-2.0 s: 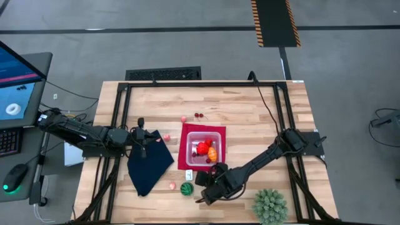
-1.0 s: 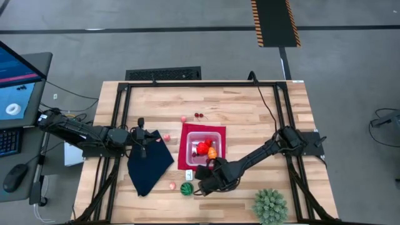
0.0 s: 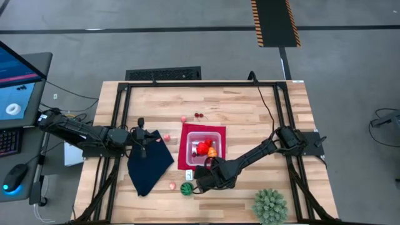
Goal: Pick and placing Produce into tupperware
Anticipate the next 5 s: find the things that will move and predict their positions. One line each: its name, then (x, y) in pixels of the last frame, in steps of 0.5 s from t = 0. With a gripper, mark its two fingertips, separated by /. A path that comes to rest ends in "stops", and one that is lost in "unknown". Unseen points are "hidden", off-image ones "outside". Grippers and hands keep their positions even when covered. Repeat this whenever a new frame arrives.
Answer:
robot's right gripper: (205, 176)/(214, 178) (205, 175)/(214, 177) (208, 175)/(213, 177) (207, 174)/(210, 175) (208, 177)/(209, 177) (208, 181)/(209, 181) (207, 181)/(208, 182) (209, 176)/(210, 177) (210, 156)/(211, 157) (207, 155)/(210, 155) (201, 176)/(211, 175)

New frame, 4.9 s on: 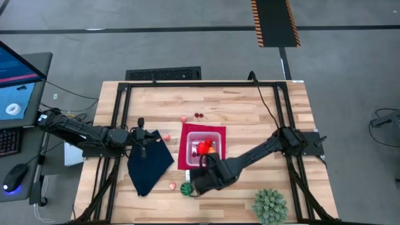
robot's right gripper: (203, 173)/(211, 172) (190, 179)/(206, 178) (183, 188)/(198, 187) (181, 190)/(196, 188) (180, 191)/(195, 189) (183, 186)/(198, 185) (182, 182)/(198, 181) (184, 184)/(197, 183) (183, 185)/(196, 184) (182, 188)/(194, 186) (190, 181)/(203, 179)

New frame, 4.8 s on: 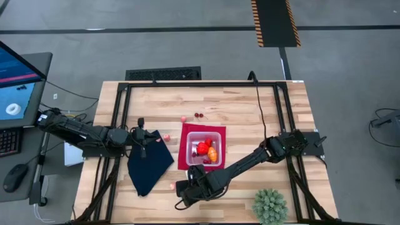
robot's right gripper: (185, 186)/(197, 184) (195, 168)/(209, 167) (198, 147)/(211, 147) (197, 149)/(214, 147) (198, 150)/(210, 148) (202, 156)/(203, 155) (191, 179)/(194, 175) outside (155, 200)/(153, 195) (154, 173)/(151, 169) (183, 160)/(181, 156)

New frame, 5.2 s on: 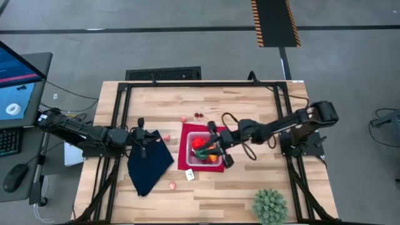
robot's left gripper: (161, 137)/(161, 137) (161, 137)/(161, 137) (161, 137)/(161, 137) (161, 137)/(161, 137) (161, 137)/(161, 137) (161, 137)/(161, 137) (161, 136)/(161, 136) (160, 142)/(160, 142) (153, 145)/(153, 145) (156, 159)/(156, 159) (171, 171)/(170, 175)
robot's right gripper: (199, 153)/(198, 150) (226, 147)/(225, 143) (238, 140)/(237, 137) (244, 135)/(243, 132) stops

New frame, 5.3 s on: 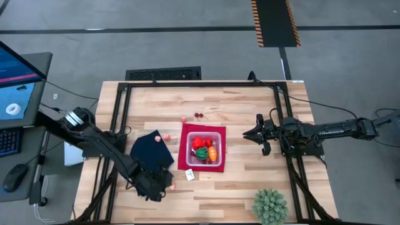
robot's left gripper: (173, 176)/(172, 183) (170, 182)/(168, 190) (169, 180)/(167, 190) (171, 180)/(168, 191) (174, 181)/(171, 192) (174, 180)/(173, 190) (175, 182)/(173, 189) stops

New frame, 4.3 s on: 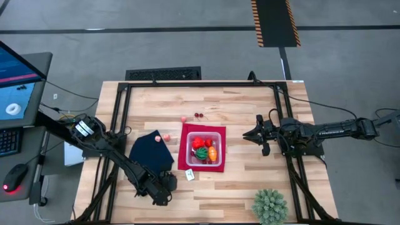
small pink peach: hidden hidden hidden hidden hidden hidden hidden (182, 180) (188, 167) (192, 149) (192, 149)
robot's left gripper: (176, 182)/(175, 188) (176, 182)/(175, 188) (176, 181)/(176, 188) (176, 181)/(176, 188) (176, 181)/(176, 187) (177, 181)/(177, 187) (177, 181)/(177, 187) (186, 182)/(186, 188) (189, 161)/(191, 167) (192, 147)/(193, 152) (192, 142)/(194, 152)

